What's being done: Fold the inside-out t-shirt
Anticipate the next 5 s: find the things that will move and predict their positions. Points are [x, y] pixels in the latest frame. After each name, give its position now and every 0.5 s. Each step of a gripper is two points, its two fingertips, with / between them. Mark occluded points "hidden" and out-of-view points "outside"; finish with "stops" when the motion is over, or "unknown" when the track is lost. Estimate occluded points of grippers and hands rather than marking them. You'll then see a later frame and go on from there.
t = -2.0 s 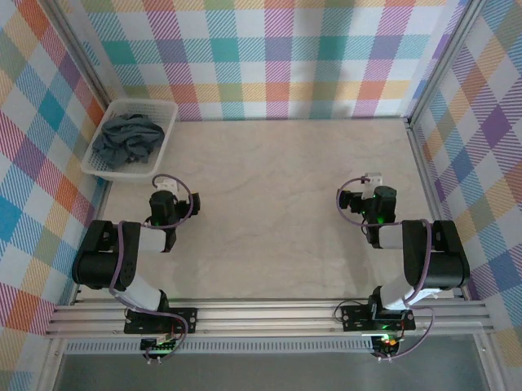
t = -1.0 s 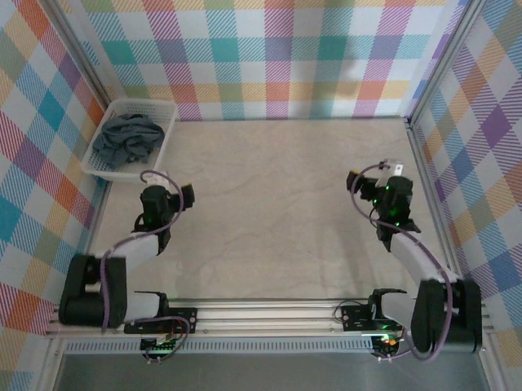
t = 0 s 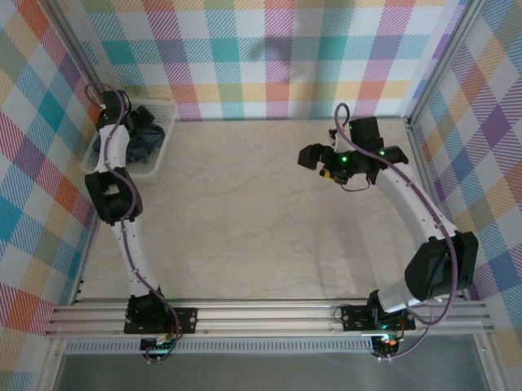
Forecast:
blue-gray t-shirt: [128, 141] [131, 127] [213, 186] [278, 233] [278, 233] [277, 233] [279, 221] [288, 192] [291, 193] [288, 202] [282, 218]
robot's left gripper: [128, 134]/[145, 118] [128, 81]/[128, 81] [173, 33]/[173, 33] [211, 162]/[229, 157] [200, 217]/[218, 211] [207, 220]/[223, 214] [227, 219]/[232, 218] [205, 143]/[206, 142] [136, 115]/[136, 115] [117, 94]/[118, 94] [188, 144]/[204, 133]
robot's right gripper: [299, 162]/[320, 173] [302, 154]/[324, 164] [314, 156]/[337, 166] [313, 182]/[337, 191] [257, 268]/[280, 258] [279, 242]/[279, 242] [321, 219]/[321, 219] [371, 154]/[371, 154] [429, 125]/[429, 125] [432, 87]/[432, 87] [361, 139]/[378, 149]

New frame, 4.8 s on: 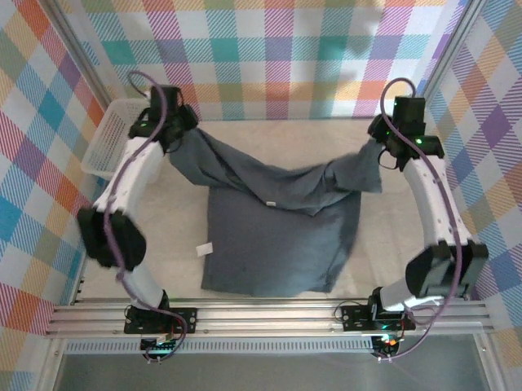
robot's left gripper: [178, 120]/[188, 114] [203, 138]/[224, 133] [217, 184]/[241, 195] [217, 183]/[241, 193] [215, 185]/[240, 195] [227, 193]/[250, 201] [243, 205]/[260, 227] [246, 203]/[263, 225] [262, 215]/[276, 239] [290, 236]/[298, 256] [298, 244]/[301, 253]
robot's right gripper: [378, 124]/[391, 133] [307, 180]/[327, 178] [295, 210]/[310, 203] [301, 210]/[311, 204] [306, 170]/[306, 170] [330, 143]/[349, 144] [345, 240]/[361, 251] [336, 284]/[345, 292] [330, 249]/[330, 249] [326, 240]/[327, 240] [326, 240]/[326, 240]

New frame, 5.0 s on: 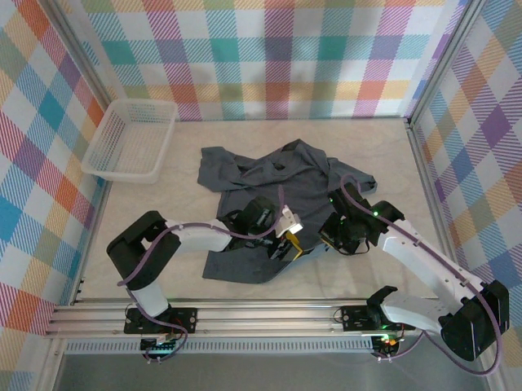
robot's left gripper: [298, 244]/[301, 253] [305, 250]/[309, 262] [303, 252]/[306, 262] [306, 256]/[306, 257] [307, 255]/[307, 255] [307, 254]/[307, 255] [303, 251]/[306, 259] [266, 257]/[268, 272] [259, 265]/[260, 280] stops
robot's right gripper: [326, 240]/[326, 240] [329, 240]/[329, 241] [331, 242]/[331, 242] [331, 254]/[337, 258] [316, 258]/[330, 262] [321, 253]/[329, 253] [334, 248]/[335, 248] [321, 247]/[330, 246] stops

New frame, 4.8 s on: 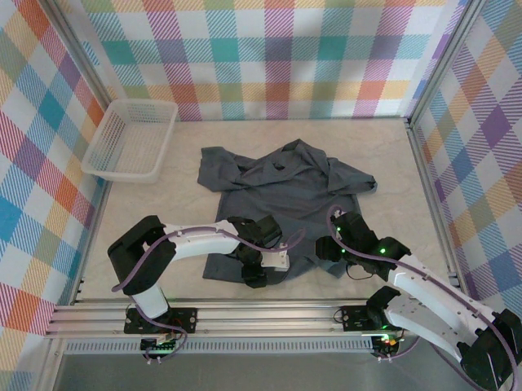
robot's left gripper: [261, 267]/[261, 283] [262, 266]/[262, 284] [262, 270]/[262, 280] [262, 272]/[262, 278] [262, 273]/[262, 274] [265, 258]/[265, 258] [266, 241]/[266, 241] [250, 222]/[251, 222] [262, 219]/[276, 241] [285, 215]/[301, 238] [281, 200]/[281, 200]
robot's right gripper: [319, 246]/[332, 246] [318, 247]/[332, 246] [318, 247]/[331, 247] [317, 248]/[330, 247] [296, 250]/[307, 240] [296, 251]/[307, 237] [270, 251]/[281, 230] [300, 215]/[313, 205] [311, 213]/[311, 213] [312, 205]/[312, 205] [312, 222]/[323, 216]

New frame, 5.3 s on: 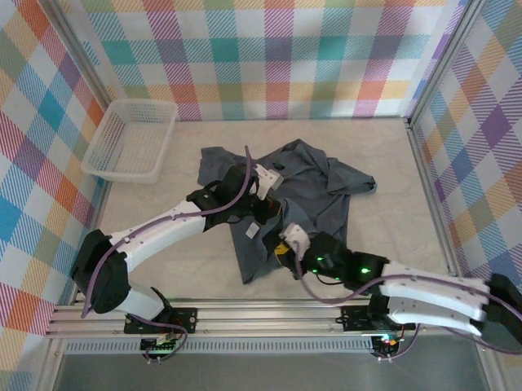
blue-gray t-shirt: [285, 204] [290, 201] [290, 196] [285, 183] [285, 176] [281, 182] [274, 193] [282, 204] [282, 206] [277, 196] [281, 188]
robot's left gripper: [280, 206]/[280, 206] [286, 194]/[286, 195] [303, 166]/[303, 166] [313, 147]/[313, 147] [311, 167]/[311, 167] [312, 198]/[312, 199] [275, 139]/[276, 139] [203, 168]/[204, 168] [210, 175]/[233, 169] [251, 187]/[260, 184] [220, 186]/[246, 185]
robot's right gripper: [277, 250]/[278, 249] [290, 209]/[290, 208] [282, 185]/[282, 185] [269, 182]/[269, 182] [257, 168]/[257, 168] [250, 189]/[271, 186] [256, 208]/[261, 205] [268, 201]/[268, 201] [286, 162]/[286, 162] [297, 147]/[297, 147] [305, 131]/[306, 131]

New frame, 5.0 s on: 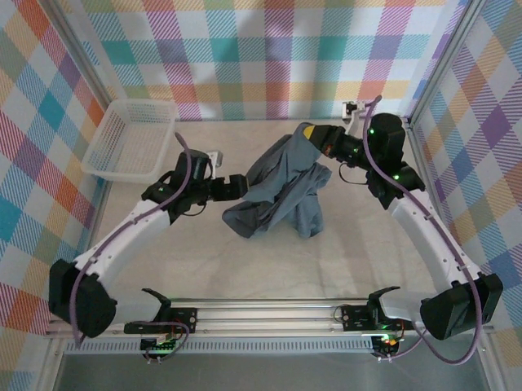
blue-gray t-shirt: [281, 188] [294, 191] [305, 153] [303, 158] [292, 192] [290, 195] [294, 180] [296, 190] [296, 216] [297, 217] [299, 222]
robot's left gripper: [219, 187]/[245, 185] [299, 162]/[322, 170] [256, 210]/[264, 211] [211, 170]/[233, 166] [264, 199]/[284, 206] [267, 185]/[267, 185] [242, 116]/[243, 116] [227, 154]/[231, 154] [258, 192]/[276, 192] [281, 189]/[281, 189] [278, 173]/[279, 173]
robot's right gripper: [306, 131]/[306, 132] [305, 124]/[305, 124] [332, 76]/[332, 76] [274, 182]/[281, 185] [304, 191]/[318, 196] [309, 194]/[309, 194] [341, 114]/[341, 114] [301, 132]/[301, 132] [292, 148]/[292, 149] [302, 145]/[302, 145] [312, 168]/[325, 173]

